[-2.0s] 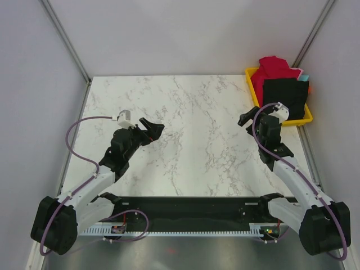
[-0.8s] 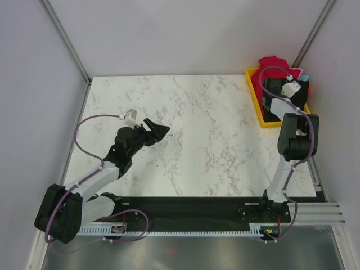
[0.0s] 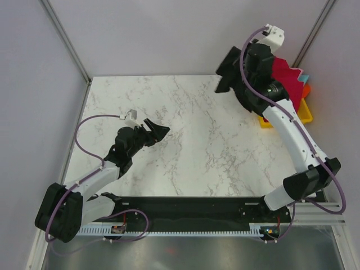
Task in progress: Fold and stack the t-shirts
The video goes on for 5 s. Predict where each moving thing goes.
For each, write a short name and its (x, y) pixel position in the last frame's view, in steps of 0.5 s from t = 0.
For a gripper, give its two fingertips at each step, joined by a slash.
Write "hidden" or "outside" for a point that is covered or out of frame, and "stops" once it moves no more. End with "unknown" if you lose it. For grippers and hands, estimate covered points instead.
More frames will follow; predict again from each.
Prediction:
black t-shirt: (242, 83) (202, 115) (197, 157) (197, 158) (197, 158) (195, 159) (195, 158) (196, 150) (193, 150) (193, 150) (191, 147)
robot's left gripper: (159, 132)/(169, 128) (157, 128)/(166, 124) (157, 131)/(166, 127) (154, 133)/(164, 128) (160, 133)/(160, 133) (137, 131)/(137, 131) (135, 133)/(135, 133) (138, 131)/(138, 131) (134, 130)/(134, 130) (133, 132)/(133, 132) (132, 126)/(132, 126)
robot's right gripper: (243, 51)/(243, 51) (225, 38)/(241, 45) (215, 121)/(230, 123) (198, 133)/(212, 132) (195, 135)/(208, 133) (175, 165)/(184, 156) (185, 172)/(185, 171) (211, 130)/(212, 130) (196, 144)/(208, 139) (201, 153)/(206, 150) (200, 141)/(200, 141)

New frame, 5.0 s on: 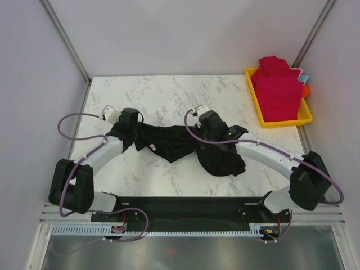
black t-shirt: (191, 147) (172, 139) (163, 135) (164, 134) (165, 133) (168, 134) (177, 135) (175, 134) (166, 132) (145, 145) (144, 144)
robot's left gripper: (132, 122)/(132, 122) (115, 95)/(124, 80) (124, 122)/(134, 109) (130, 150)/(140, 138) (127, 151)/(134, 142) (130, 146)/(130, 146) (121, 134)/(121, 134) (118, 133)/(118, 133) (93, 112)/(93, 112) (123, 99)/(123, 99) (121, 97)/(121, 97)
robot's right gripper: (199, 141)/(199, 141) (185, 150)/(197, 143) (194, 148)/(205, 144) (204, 145)/(209, 143) (209, 140)/(209, 140) (212, 138)/(212, 138) (235, 126)/(235, 126) (243, 114)/(243, 114) (242, 116)/(242, 116) (214, 124)/(229, 125) (183, 155)/(194, 148)

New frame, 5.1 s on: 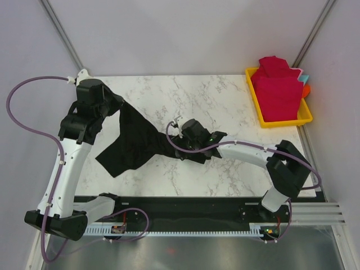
black t-shirt: (145, 143) (145, 143) (145, 143) (154, 136) (166, 134) (167, 142) (170, 139) stops
robot's left gripper: (121, 98)/(121, 98) (121, 98)/(121, 98) (118, 98)/(118, 98) (117, 98)/(117, 98) (97, 106)/(97, 106) (106, 92)/(106, 92) (119, 98)/(119, 98) (120, 102)/(120, 102) stops
robot's right gripper: (177, 154)/(186, 147) (166, 149)/(173, 145) (170, 149)/(170, 149) (197, 114)/(197, 114) (222, 115)/(222, 115) (221, 83)/(229, 85) (212, 123)/(224, 124) (199, 175)/(209, 172) (198, 179)/(206, 176) (197, 178)/(209, 175) (200, 173)/(208, 171)

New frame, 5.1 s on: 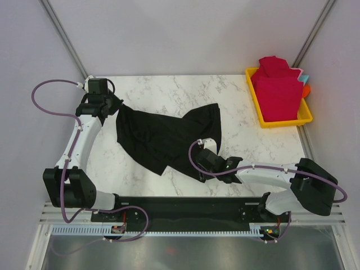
black t-shirt: (170, 140) (170, 140) (170, 139) (170, 137) (171, 132) (175, 122) (184, 96) (176, 99) (181, 110) (187, 119) (187, 119)
robot's left gripper: (120, 103)/(120, 103) (120, 104)/(120, 104) (121, 104)/(121, 104) (121, 105)/(121, 105) (117, 102)/(117, 102) (114, 95)/(114, 95) (128, 50)/(128, 50) (129, 83)/(129, 83) (133, 124)/(143, 111) (123, 140)/(134, 125) (125, 157)/(133, 147)
robot's right gripper: (199, 173)/(207, 171) (198, 176)/(206, 174) (205, 174)/(205, 174) (225, 136)/(225, 136) (251, 127)/(251, 127) (257, 115)/(257, 115) (262, 65)/(262, 65) (250, 91)/(250, 91) (247, 120)/(247, 120) (246, 126)/(246, 126) (248, 125)/(248, 125)

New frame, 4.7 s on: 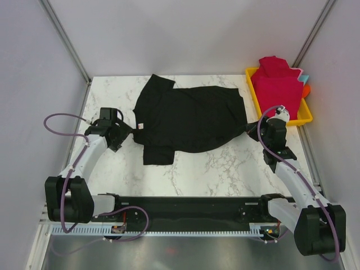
robot's left gripper: (121, 145)/(130, 133) (136, 160)/(145, 153) (141, 159)/(149, 154) (143, 160)/(147, 157) (145, 158)/(145, 158) (140, 155)/(140, 155) (133, 156)/(133, 156) (128, 148)/(128, 148) (139, 129)/(139, 129) (143, 110)/(143, 110) (145, 92)/(145, 92)
robot's right gripper: (247, 125)/(247, 125) (248, 125)/(248, 125) (247, 125)/(247, 125) (248, 125)/(248, 125) (248, 126)/(248, 126) (250, 126)/(250, 126) (250, 135)/(250, 135) (249, 146)/(249, 146) (249, 137)/(249, 137) (245, 128)/(245, 128) (238, 119)/(238, 119)

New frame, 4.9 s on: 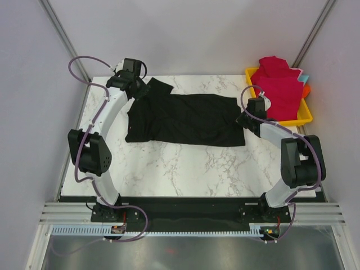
black t-shirt: (184, 117) (184, 116) (184, 116) (184, 116) (188, 117) (189, 118) (188, 120) (185, 126) (183, 129) stops
robot's left gripper: (145, 93)/(145, 93) (142, 99)/(152, 90) (134, 128)/(147, 116) (141, 145)/(153, 133) (138, 141)/(148, 129) (136, 143)/(141, 136) (128, 136)/(128, 136) (125, 146)/(125, 146) (124, 155)/(124, 155) stops
robot's right gripper: (238, 120)/(238, 120) (234, 113)/(242, 119) (237, 126)/(245, 132) (236, 139)/(242, 145) (246, 140)/(246, 140) (248, 140)/(248, 140) (250, 139)/(250, 139) (251, 137)/(258, 145) (196, 129)/(196, 129) (154, 139)/(154, 139) (150, 137)/(150, 137)

